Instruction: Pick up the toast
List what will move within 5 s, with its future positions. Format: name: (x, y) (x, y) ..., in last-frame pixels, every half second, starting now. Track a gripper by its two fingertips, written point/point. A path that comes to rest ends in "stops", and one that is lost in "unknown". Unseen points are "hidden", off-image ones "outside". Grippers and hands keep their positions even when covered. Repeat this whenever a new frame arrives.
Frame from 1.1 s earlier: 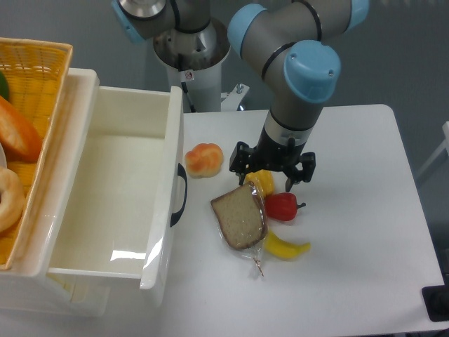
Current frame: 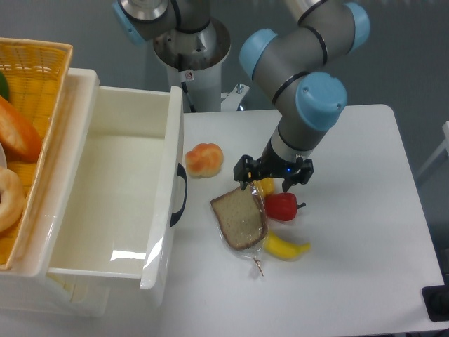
gripper: (281, 188)/(243, 186) (274, 199)/(238, 198) (275, 201)/(240, 200) (274, 202)/(240, 201) (271, 203)/(237, 202) (267, 204)/(233, 203) (262, 207)/(229, 206) (257, 208)/(232, 207) (246, 207)/(242, 207) (246, 204)/(246, 204) (262, 203)/(262, 203)

